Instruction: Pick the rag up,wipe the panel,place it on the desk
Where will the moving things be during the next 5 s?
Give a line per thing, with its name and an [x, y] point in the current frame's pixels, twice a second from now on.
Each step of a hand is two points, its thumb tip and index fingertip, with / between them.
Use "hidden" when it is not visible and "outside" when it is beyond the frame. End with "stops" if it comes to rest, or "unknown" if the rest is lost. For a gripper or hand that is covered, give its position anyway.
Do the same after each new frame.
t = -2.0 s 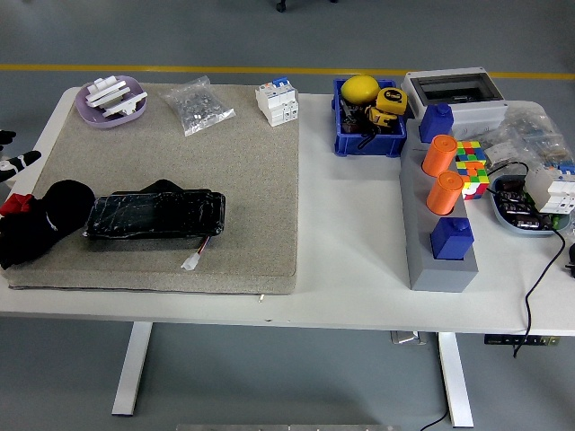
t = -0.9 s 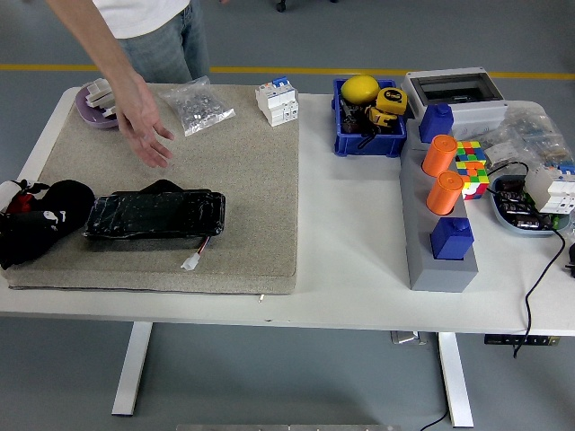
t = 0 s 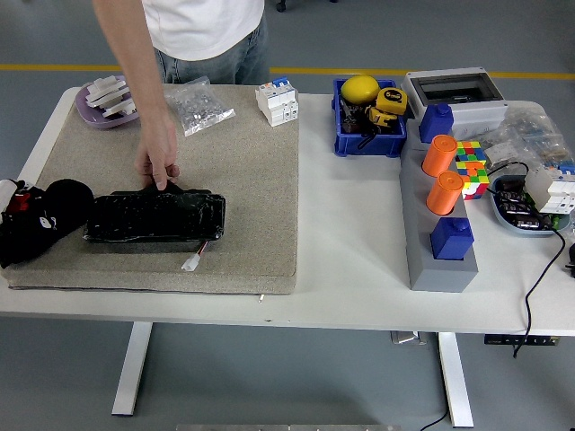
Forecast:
black and red rag: [40, 222] [39, 223] [32, 209] [51, 212] [77, 214] [117, 214] [155, 215] [188, 220] [195, 222] [155, 213] [112, 214]
left robot hand: [62, 224]/[41, 194] [59, 223]/[39, 197] [55, 213]/[34, 182] [73, 214]/[53, 184] [97, 216]/[77, 188] [136, 216]/[117, 187] [173, 218]/[159, 187] [208, 223]/[197, 189] [215, 225]/[205, 192] [173, 217]/[157, 184] [132, 220]/[112, 189]
human hand on the right: [162, 189]/[177, 174] [163, 190]/[187, 188] stops

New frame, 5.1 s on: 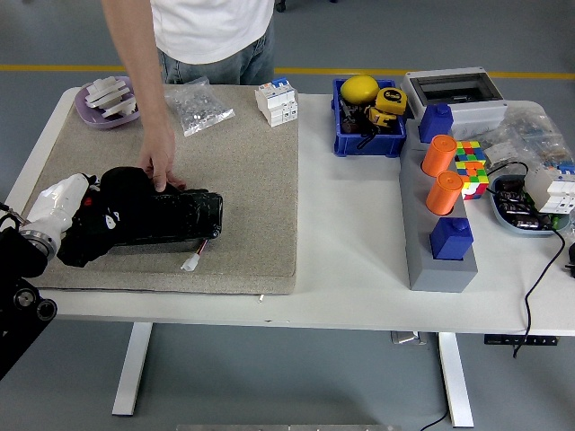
black and red rag: [103, 215] [75, 216] [86, 215] [133, 215] [180, 220] [195, 224] [158, 220] [112, 218] [77, 216] [75, 216] [122, 215]
left robot hand: [124, 220]/[103, 189] [95, 220]/[74, 189] [106, 218]/[86, 187] [153, 218]/[137, 186] [199, 224]/[188, 190] [215, 228]/[205, 193] [177, 225]/[163, 191] [133, 223]/[114, 191] [99, 221]/[78, 190] [97, 219]/[76, 189] [142, 218]/[125, 186]

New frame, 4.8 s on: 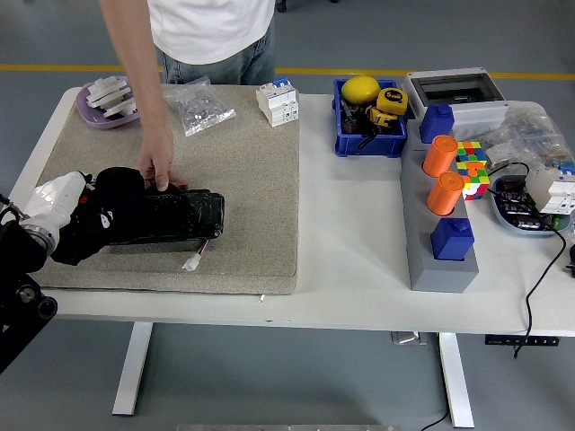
black and red rag: [97, 215] [159, 215] [194, 223] [177, 222] [148, 219] [101, 215] [63, 214] [45, 210] [44, 214] [42, 223] [41, 223]
left robot hand: [118, 218]/[99, 187] [178, 218]/[164, 185] [213, 228]/[204, 192] [196, 228]/[184, 193] [168, 224]/[151, 191] [123, 218]/[103, 188] [84, 216]/[63, 187] [65, 213]/[44, 183] [64, 217]/[44, 187] [62, 228]/[43, 195] [64, 228]/[43, 185]
human hand on the right: [162, 190]/[187, 188] [163, 189]/[187, 188] [164, 190]/[186, 188] [164, 191]/[186, 188] [163, 191]/[186, 188] [161, 190]/[186, 187] [162, 189]/[188, 183] [135, 80]/[138, 80] outside outside outside

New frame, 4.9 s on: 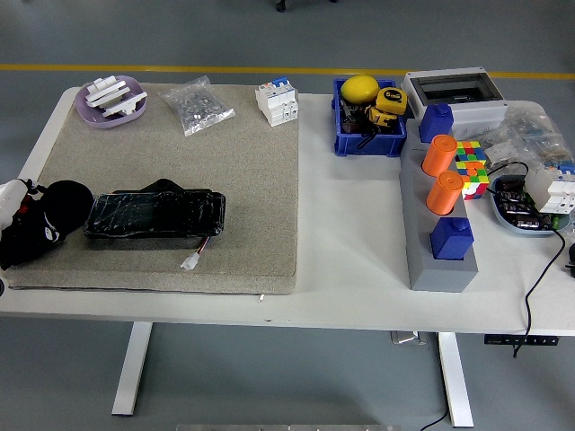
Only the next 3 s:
left robot hand: [66, 236]/[47, 192] [58, 197]/[29, 155] [52, 163]/[15, 124] [58, 155]/[17, 119] [59, 154]/[18, 120] [63, 154]/[22, 121] [64, 148]/[22, 115]

